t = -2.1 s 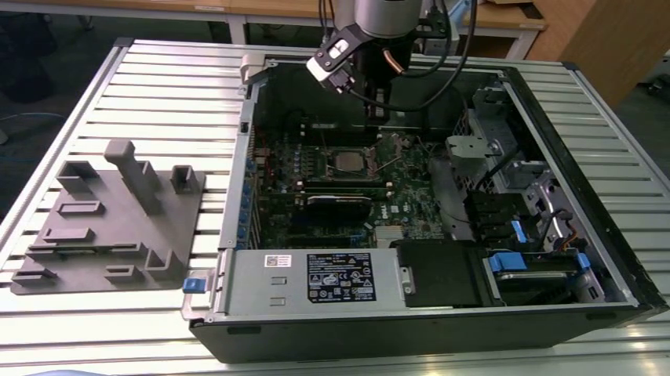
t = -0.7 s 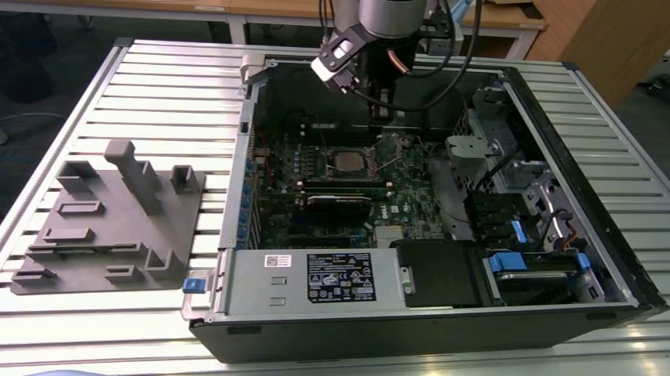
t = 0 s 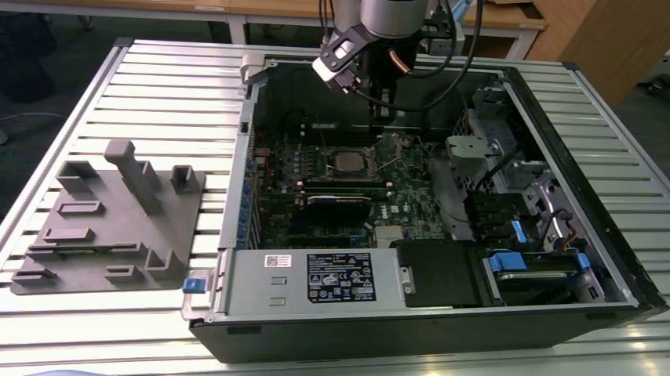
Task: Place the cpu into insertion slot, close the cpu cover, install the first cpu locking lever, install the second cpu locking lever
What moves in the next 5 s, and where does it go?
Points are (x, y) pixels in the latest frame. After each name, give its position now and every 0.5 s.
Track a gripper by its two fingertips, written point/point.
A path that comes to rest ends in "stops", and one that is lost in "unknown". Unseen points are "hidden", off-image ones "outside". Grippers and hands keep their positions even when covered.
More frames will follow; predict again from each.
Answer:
gripper: (376, 134)/(376, 134) (377, 134)/(377, 134) (379, 134)/(379, 134) (386, 134)/(386, 134) (392, 135)/(392, 134) (401, 135)/(401, 135) (408, 136)/(408, 135) (413, 136)/(413, 136) stops

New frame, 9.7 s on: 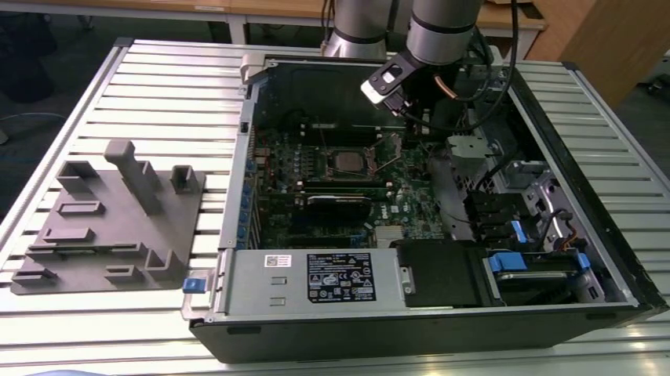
metal CPU socket cover: (387, 153) (386, 152) (385, 152) (382, 151) (377, 151) (373, 150) (368, 150) (363, 152) (355, 157) (350, 162) (350, 162)
gripper: (410, 148)/(410, 147) (409, 148)/(409, 147) (406, 148)/(406, 147) (400, 148)/(400, 147) (394, 148)/(394, 147) (388, 148)/(388, 148) (381, 148)/(381, 148) (374, 148)/(374, 148) (368, 148)/(368, 148) stops

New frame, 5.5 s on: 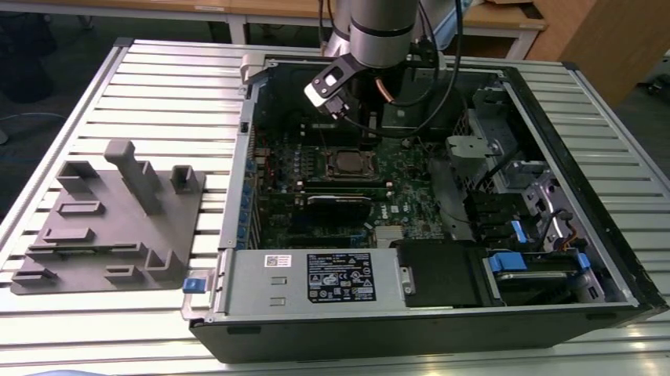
gripper: (366, 150)/(366, 150) (366, 150)/(366, 150) (362, 151)/(362, 150) (357, 151)/(357, 151) (353, 151)/(353, 151) stops

